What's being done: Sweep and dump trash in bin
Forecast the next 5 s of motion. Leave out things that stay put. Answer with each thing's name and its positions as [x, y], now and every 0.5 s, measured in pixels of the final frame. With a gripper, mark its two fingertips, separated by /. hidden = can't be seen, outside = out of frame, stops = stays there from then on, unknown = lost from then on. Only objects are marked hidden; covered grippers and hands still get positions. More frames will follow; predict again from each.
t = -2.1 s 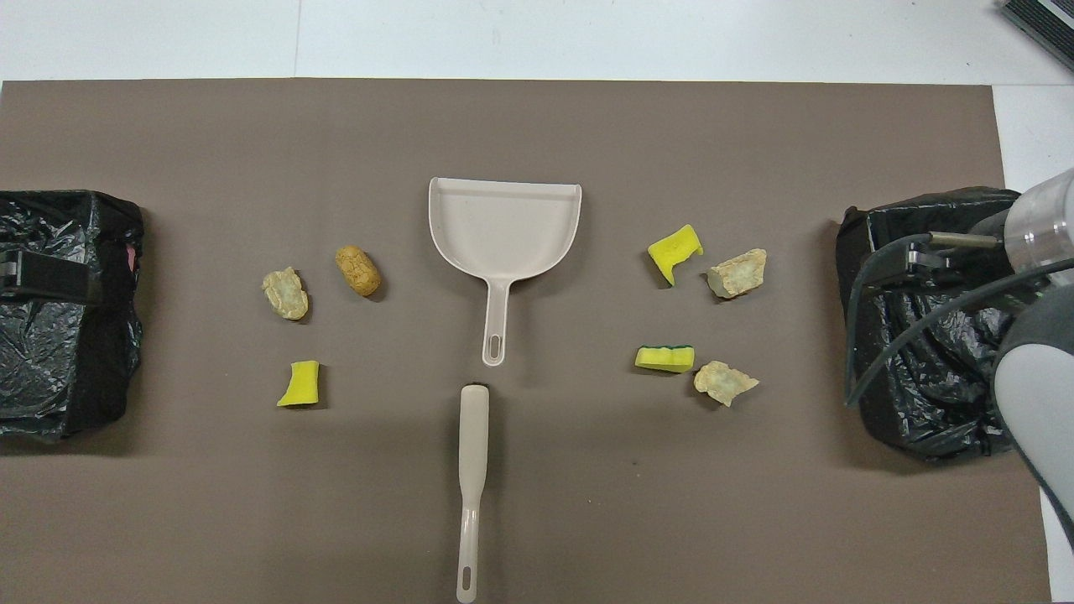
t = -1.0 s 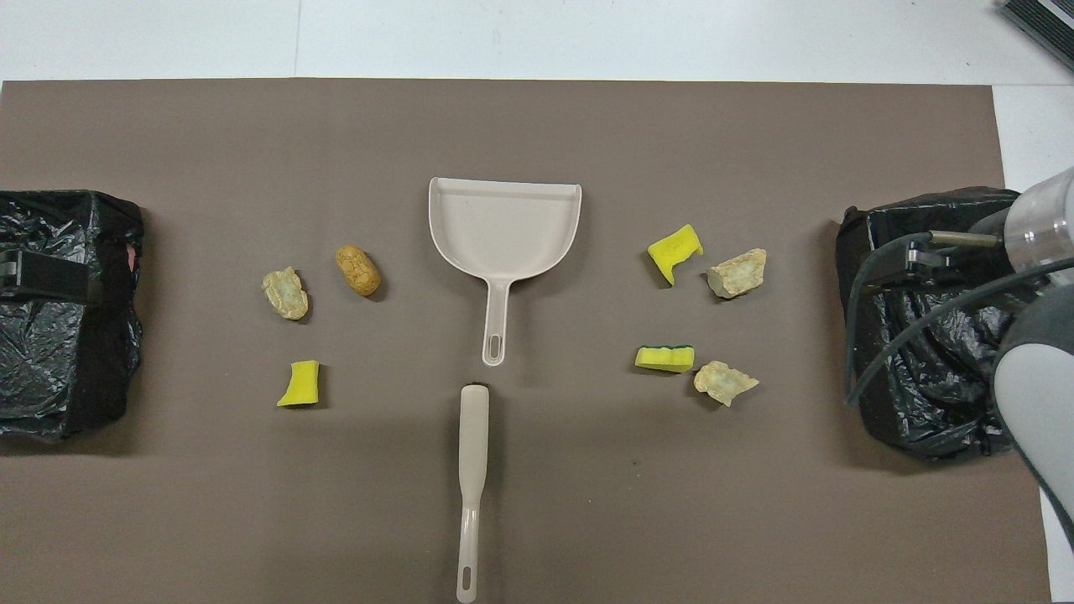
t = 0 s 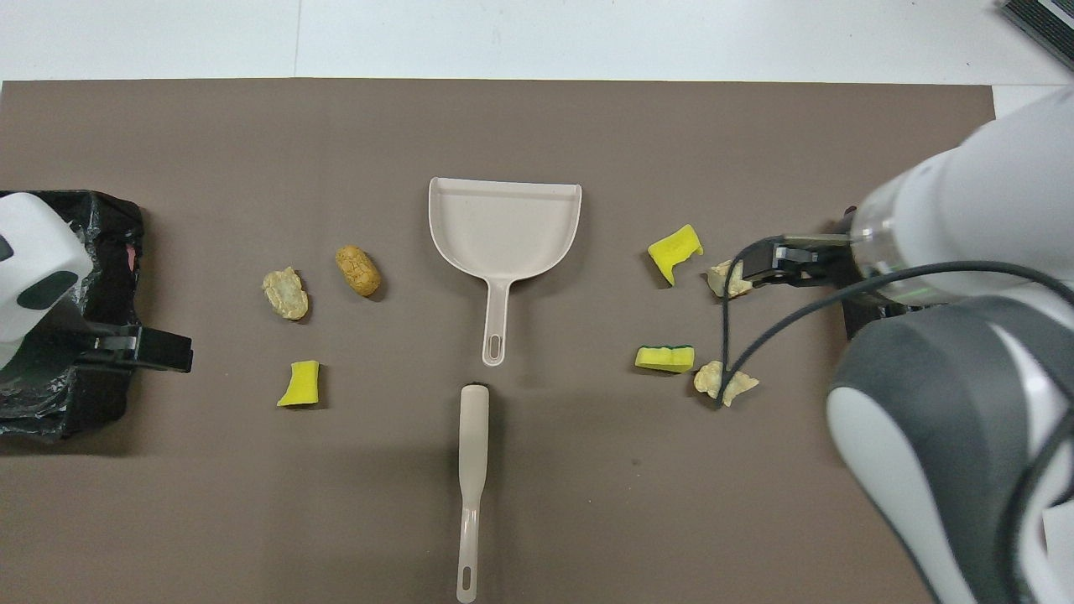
beige dustpan: [503, 245] [503, 245] [503, 245] [503, 245] [503, 245] [514, 218] [527, 197] [527, 215] [535, 251] [533, 299] [524, 308]
beige hand brush: [472, 487] [472, 487] [472, 487] [472, 487] [472, 487] [472, 487] [472, 487] [467, 483] [399, 470] [220, 448] [215, 449]
robot's left gripper: [194, 367]/[100, 364] [311, 435]/[223, 427] [355, 570]/[274, 553] [356, 592]/[277, 573] [412, 576]/[340, 558] [493, 549]/[428, 537] [496, 545]/[444, 535] [468, 533]/[450, 530] [345, 528]/[325, 525] [211, 498]/[191, 505] [225, 510]/[206, 520]
robot's right gripper: [763, 290]/[678, 280] [581, 292]/[508, 279] [514, 316]/[448, 306] [525, 304]/[473, 294] [513, 310]/[485, 304] [518, 285]/[497, 281] [578, 265]/[557, 275] [612, 247]/[603, 269] [623, 247]/[625, 269] [602, 265]/[607, 286] [595, 270]/[600, 290]

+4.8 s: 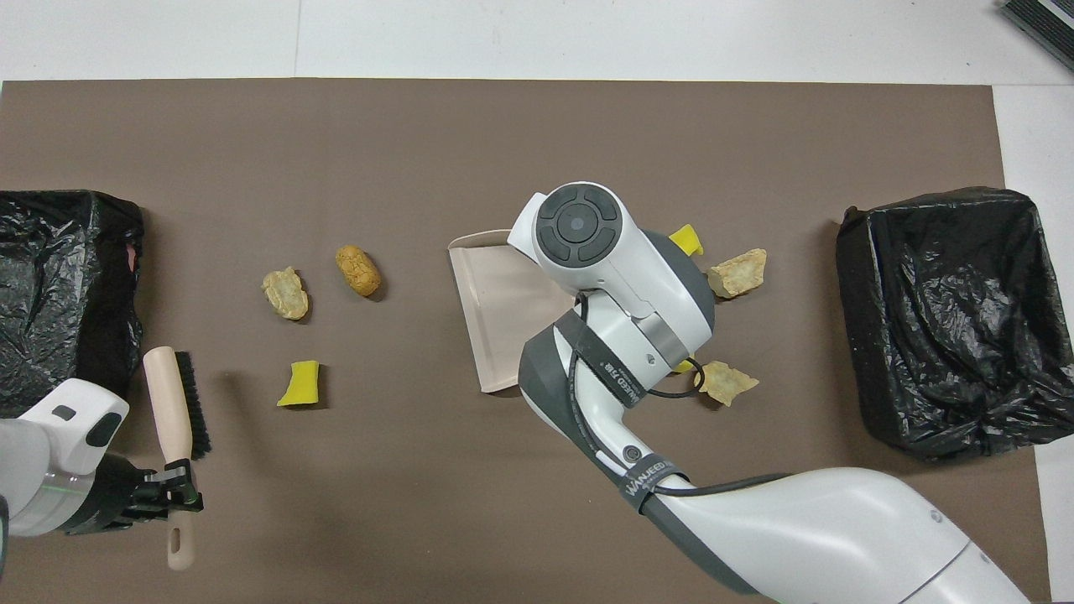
beige dustpan: [524, 307] [524, 309] [522, 310] [518, 309] [514, 309] [510, 309] [505, 307] stops
beige hand brush: [176, 446] [262, 451] [370, 412] [372, 383] [323, 352] [196, 314] [223, 315] [348, 327] [418, 345] [390, 368] [400, 394]
yellow sponge piece: [300, 384] [300, 384] [392, 337] [479, 316] [531, 304] [527, 305] [522, 304] [519, 304] [501, 325] stops
striped bread piece: [285, 294] [285, 294] [285, 294] [285, 294] [285, 294] [285, 294] [285, 294] [386, 308] [447, 315] stops
brown nugget: [357, 270] [357, 270] [357, 270] [357, 270] [357, 270] [357, 270] [357, 270] [404, 264] [474, 278] [493, 282] [493, 282]
robot's left gripper: [195, 503]/[175, 513] [280, 499]/[261, 506] [392, 458]/[375, 463] [464, 430]/[446, 432] [309, 403]/[289, 407] [192, 370]/[172, 373] [265, 373]/[248, 374] [383, 382]/[366, 382] [437, 406]/[419, 407] [370, 407]/[353, 412] [419, 455]/[402, 457]
robot's right gripper: [594, 269]/[600, 290] [600, 277]/[604, 297] [598, 282]/[600, 303] [596, 286]/[597, 306] [591, 284]/[593, 305] [587, 286]/[588, 307] [579, 285]/[580, 306] stops

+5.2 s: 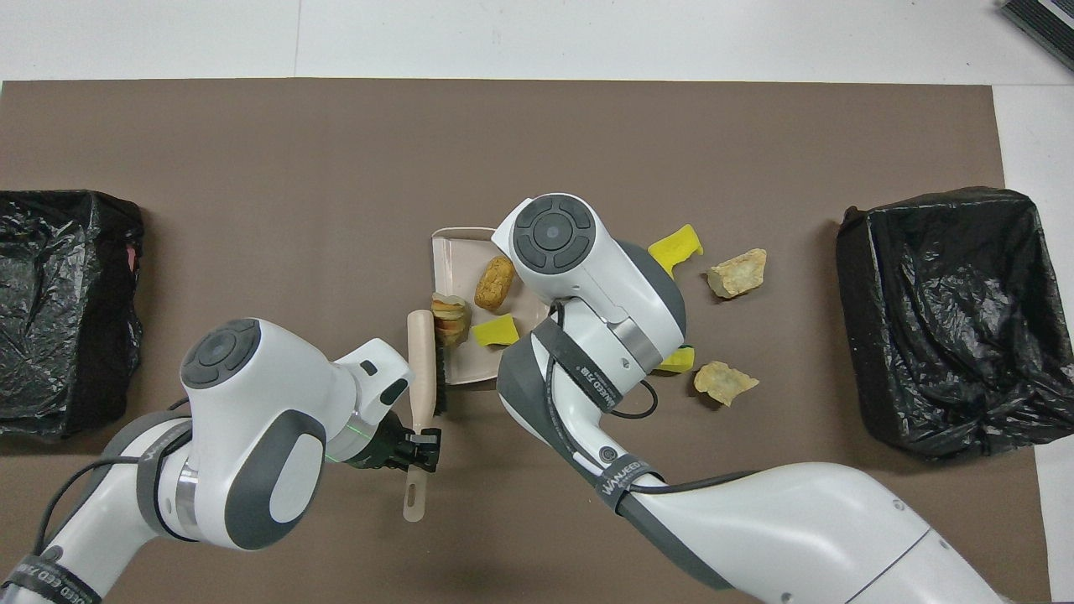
beige dustpan: [500, 305] [509, 296] [531, 273] [600, 255] [781, 269] [975, 314] [993, 306] [976, 290] [999, 287] hidden hidden
beige hand brush: [421, 406] [413, 398] [371, 411] [395, 442] [444, 476] stops
yellow sponge piece: [497, 331] [512, 319] [532, 303] [606, 289] [793, 302] [997, 342] [1015, 330] [973, 316] [958, 317] [957, 308] [960, 300]
striped bread piece: [450, 319] [475, 311] [492, 289] [560, 273] [740, 289] [939, 333] [955, 325] [910, 313] [893, 318] stops
brown nugget: [493, 282] [508, 272] [530, 251] [603, 231] [786, 242] [984, 284] [996, 277] [931, 267] [903, 271] stops
robot's left gripper: [436, 460]/[419, 461] [436, 453]/[418, 455] [384, 479]/[364, 484] [454, 519]/[435, 522] [459, 536]/[440, 538] [462, 532]/[444, 533] [466, 530]/[437, 531] [431, 459]/[366, 468] [305, 400]/[233, 408] [230, 367]/[146, 378] [197, 328]/[110, 339]
robot's right gripper: [576, 284]/[577, 304] [578, 283]/[579, 304] [633, 251]/[632, 274] [781, 233]/[780, 258] [980, 259]/[984, 284] outside outside outside outside outside outside

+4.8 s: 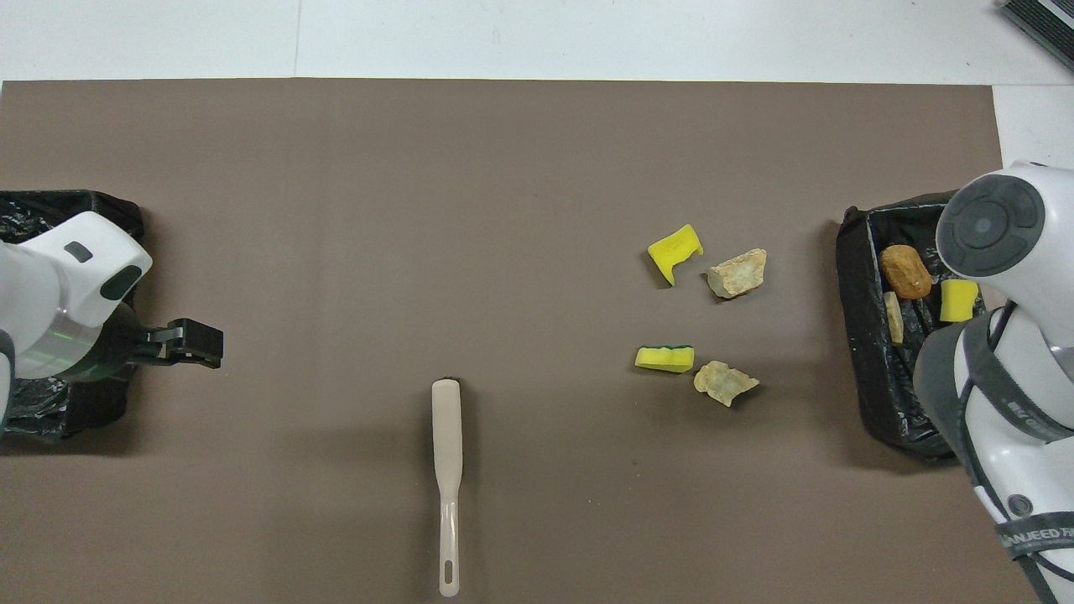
beige dustpan: hidden [982, 263] [898, 242] [770, 203] [600, 177] [494, 188] [450, 214] [445, 218] [442, 230] stops
robot's left gripper: [200, 345]/[114, 358] [198, 318]/[112, 328] [188, 322]/[101, 332] [139, 313]/[40, 324] [120, 316]/[18, 329] [112, 315]/[10, 329] [80, 313]/outside stops
robot's right gripper: outside outside [933, 253]/[918, 278] [715, 236]/[693, 251] [569, 238]/[546, 243] [483, 267]/[461, 266] [455, 285]/[434, 284] [455, 287]/[431, 286] [461, 282]/[420, 279] [468, 320]/[401, 316] [478, 455]/[409, 458]

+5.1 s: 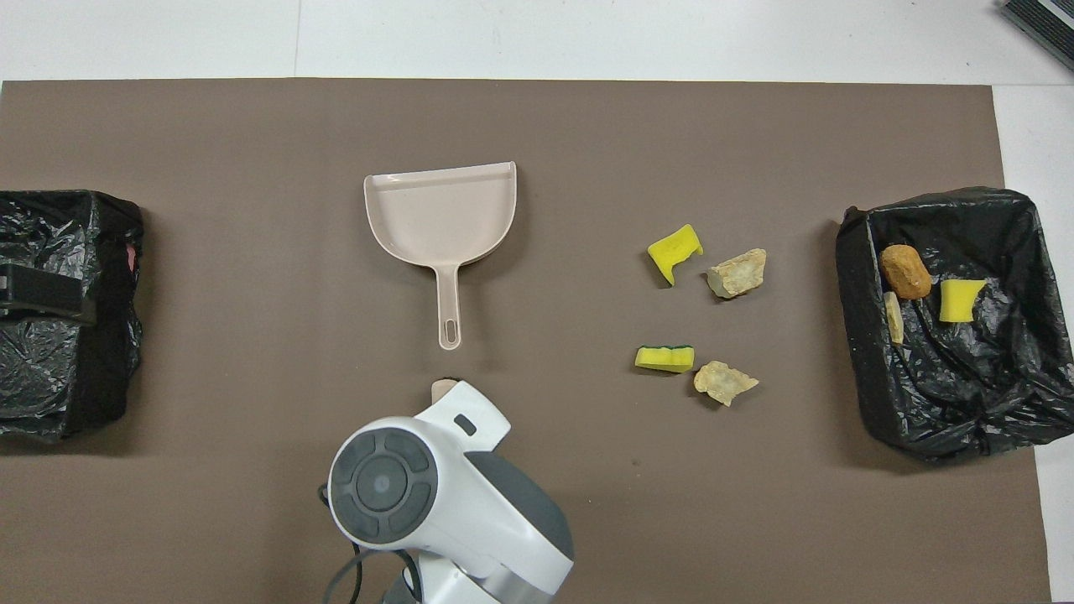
beige dustpan: [441, 232] [441, 232] [441, 232] [441, 232] [434, 226] [403, 201] [362, 209] [348, 301] [409, 344] [425, 371] [425, 371]
beige hand brush: [448, 482] [448, 482] [448, 482] [447, 481] [468, 476] [563, 458] [657, 446] [768, 427] [760, 417] [656, 373] [559, 395]
yellow-green sponge strip: [665, 357] [665, 357] [665, 357] [665, 357] [665, 357] [665, 357] [665, 357] [665, 357] [662, 356] [610, 324] [522, 338]
pale bread chunk: [725, 383] [725, 383] [725, 383] [725, 383] [725, 383] [725, 383] [725, 383] [725, 383] [721, 381] [628, 360] [527, 380]
robot's left gripper: [81, 313]/outside [211, 258]/[119, 263] [434, 249]/[365, 257] [477, 295]/[415, 298] [462, 316]/[432, 317] [411, 297]/[389, 297] [233, 315]/[213, 302] [231, 377]/[220, 356] [289, 388]/[283, 365] [312, 410]/[308, 388] [313, 412]/[309, 389]
robot's right gripper: [480, 468]/[412, 471] [492, 534]/[430, 539] [484, 545]/[429, 551] [465, 549]/[442, 552] [463, 545]/[445, 547] [557, 538]/[538, 535] [677, 512]/[658, 505] [760, 499]/[742, 491] [750, 486]/[732, 478] [651, 436]/[633, 432] [543, 446]/[526, 445]

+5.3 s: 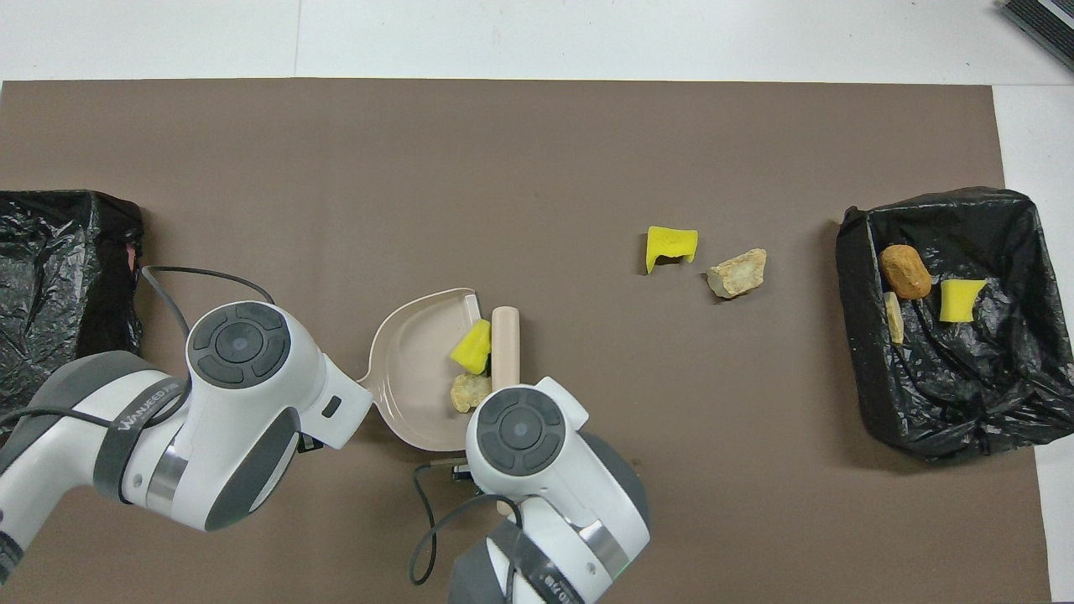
beige dustpan: [425, 371] [418, 355] [413, 335] [413, 329] [413, 329] [413, 329] [413, 329] [412, 329] [409, 327] [406, 324] [372, 309]
beige hand brush: [505, 408] [529, 372] [654, 295] [757, 264] [772, 279] [676, 286] [568, 332] [476, 368] [454, 371] [452, 366] [465, 354]
notched yellow sponge piece: [671, 247] [671, 247] [671, 247] [671, 247] [667, 246] [622, 238] [523, 261] [449, 270] [434, 267] [430, 264] [396, 249]
pale bread chunk: [737, 273] [737, 273] [737, 273] [735, 273] [725, 275] [644, 292] [537, 335] hidden hidden hidden [426, 334]
yellow-green sponge strip: [473, 346] [446, 342] [424, 332] [423, 325] [423, 325] [423, 325] [423, 325] [413, 329] [407, 328] [405, 324] [376, 309]
pale bread chunk: [472, 391] [450, 388] [433, 379] [433, 372] [433, 372] [433, 372] [433, 372] [420, 374] [413, 371] [413, 366] [389, 350]
robot's left gripper: [313, 411]/[309, 389] [313, 396]/[307, 374] [306, 390]/[299, 370] [305, 386]/[298, 365] [306, 386]/[298, 366] [306, 386]/[298, 366] [306, 386]/[297, 366] [305, 387]/[297, 367] [305, 388]/[297, 368] [302, 385]/[292, 365] [278, 381]/[267, 362]
robot's right gripper: [508, 483]/[490, 484] [518, 459]/[498, 461] [688, 344]/[670, 346] [809, 315]/[790, 318] [805, 338]/[788, 342] [675, 352]/[658, 356] [560, 407]/[544, 412] [501, 445]/[484, 450] [484, 449]/[465, 455] [494, 435]/[475, 441] [499, 432]/[480, 437]

